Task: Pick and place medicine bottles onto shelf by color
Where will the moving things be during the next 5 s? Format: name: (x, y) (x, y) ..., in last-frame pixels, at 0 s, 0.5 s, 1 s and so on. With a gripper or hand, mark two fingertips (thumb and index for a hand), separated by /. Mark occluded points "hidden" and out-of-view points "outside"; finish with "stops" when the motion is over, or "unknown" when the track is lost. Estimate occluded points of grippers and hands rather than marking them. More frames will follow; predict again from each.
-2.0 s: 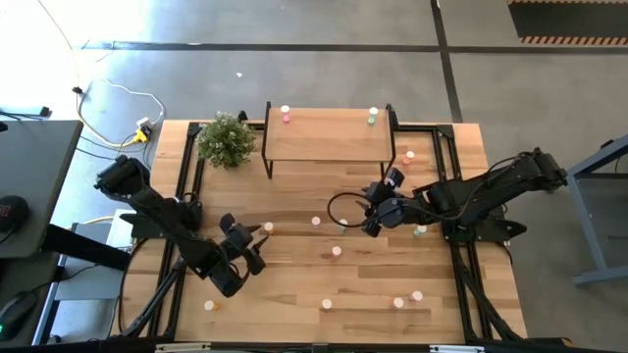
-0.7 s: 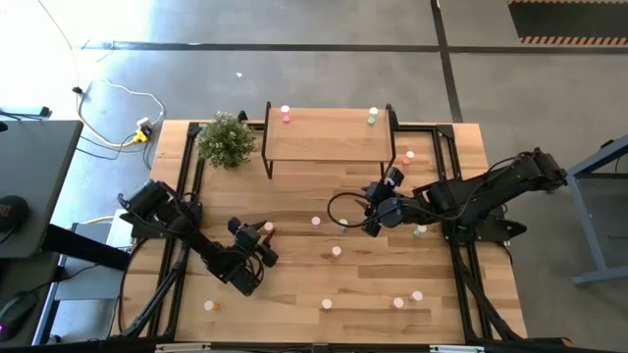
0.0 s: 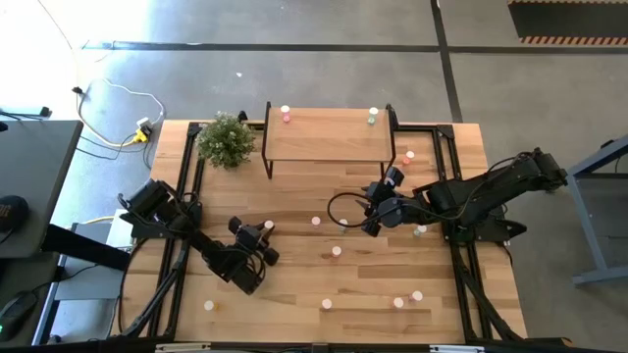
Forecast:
orange bottle with white cap: (269, 227) (274, 228) (277, 205) (287, 179) (296, 149) (303, 121) (313, 112) (311, 113) stops
robot's left gripper: (270, 222)/(274, 225) (274, 222)/(279, 225) (276, 198)/(281, 202) (294, 170)/(299, 175) (300, 144)/(304, 149) (305, 111)/(310, 115) (319, 106)/(323, 110) (311, 108)/(316, 111) stops
robot's right gripper: (356, 200)/(361, 190) (356, 200)/(361, 190) (352, 197)/(357, 187) (354, 183)/(360, 172) stops

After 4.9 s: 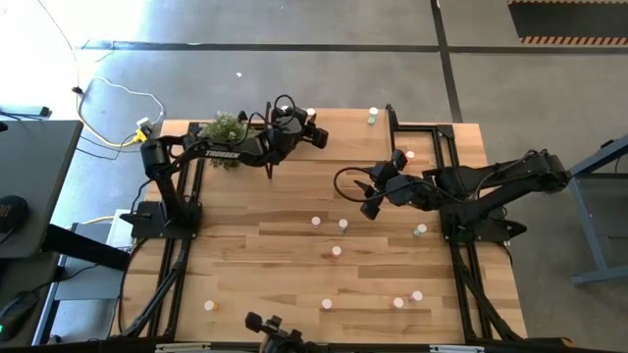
robot's left gripper: (309, 111)/(314, 113) (311, 111)/(316, 114) (310, 111)/(315, 114) (308, 110)/(315, 114) (307, 110)/(316, 115) (306, 109)/(318, 115) (306, 106)/(319, 113) (309, 99)/(322, 106) (319, 114)/(330, 127) (305, 153)/(313, 168) (302, 193)/(306, 210)
robot's right gripper: (355, 180)/(361, 170) (355, 180)/(361, 170) (355, 181)/(361, 171) (355, 180)/(361, 170) (355, 181)/(361, 171) (355, 181)/(361, 171) (355, 181)/(361, 171) (354, 181)/(361, 171) (358, 195)/(363, 185) (370, 211)/(376, 202) (380, 245)/(387, 237)

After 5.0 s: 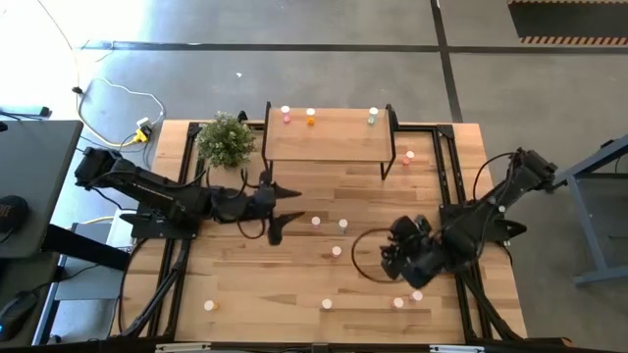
robot's left gripper: (302, 195)/(305, 212) (297, 214)/(298, 232) (296, 215)/(298, 232) (295, 218)/(297, 235) stops
robot's right gripper: (381, 247)/(387, 239) (395, 288)/(400, 279) (415, 309)/(416, 297) (411, 313)/(411, 300) (402, 317)/(402, 305) (398, 308)/(399, 294) (398, 310)/(399, 296) stops

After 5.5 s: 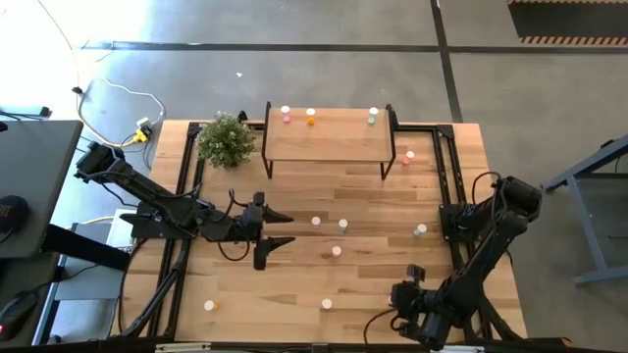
coral pink bottle with white cap: (392, 300) (371, 262) (360, 199) (361, 144) (353, 116) (344, 114) (342, 117) stops
hand on the right: outside outside outside outside outside (378, 344)/(392, 332) (373, 339)/(387, 329) (371, 336)/(384, 324) (370, 334)/(382, 321) (369, 332)/(381, 317) (369, 329)/(381, 314)
robot's left gripper: (294, 221)/(296, 238) (286, 206)/(288, 225) (285, 179)/(289, 196) (284, 157)/(290, 173) (283, 153)/(289, 169) stops
robot's right gripper: (389, 304)/(391, 295) (367, 265)/(369, 257) (358, 198)/(361, 191) (357, 145)/(360, 138) (349, 117)/(351, 110) (342, 118)/(343, 112) (340, 123)/(341, 117) (339, 124)/(340, 117) (339, 123)/(341, 117) (339, 123)/(340, 114) (339, 122)/(341, 110)

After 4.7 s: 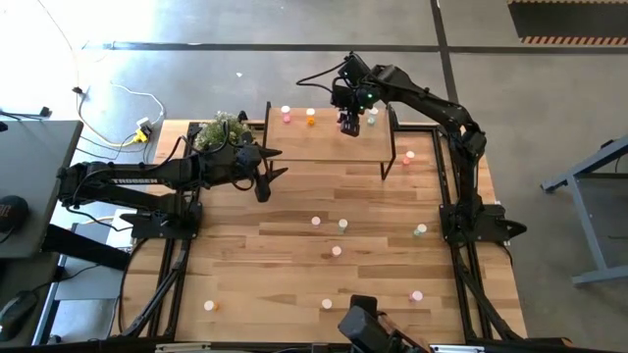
robot's left gripper: (282, 152)/(288, 168) (282, 152)/(288, 168) (282, 152)/(288, 167) (281, 153)/(286, 168) (279, 163)/(283, 179) (289, 180)/(292, 196) (287, 209)/(287, 226) (269, 253)/(265, 269) (238, 285)/(230, 301) (214, 304)/(204, 320) (201, 281)/(193, 299)
robot's right gripper: (338, 123)/(339, 113) (338, 121)/(340, 109) (337, 118)/(339, 105) (338, 116)/(340, 104) (341, 109)/(344, 96) (344, 131)/(346, 117) (350, 160)/(353, 145) (351, 189)/(353, 175) (349, 208)/(351, 194) stops

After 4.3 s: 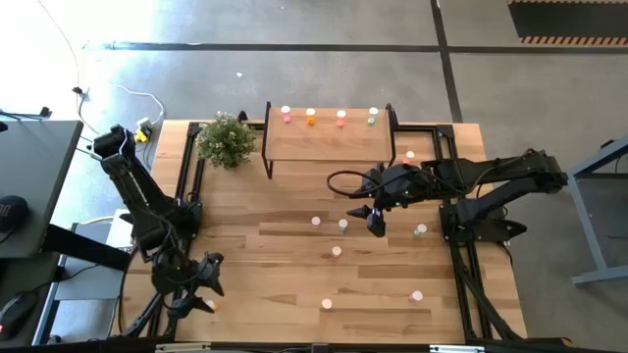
orange bottle with white cap: (211, 306) (211, 306) (211, 306) (211, 306) (211, 306) (211, 306) (211, 306) (211, 306) (222, 300) (253, 271) (282, 233)
robot's left gripper: (223, 297)/(214, 312) (201, 296)/(188, 313) (206, 286)/(199, 304) (211, 293)/(205, 311) (213, 297)/(208, 314) (215, 297)/(210, 314) (215, 298)/(212, 312) (214, 301)/(212, 310) (223, 298)/(221, 306) (256, 267)/(254, 275) (284, 228)/(282, 236)

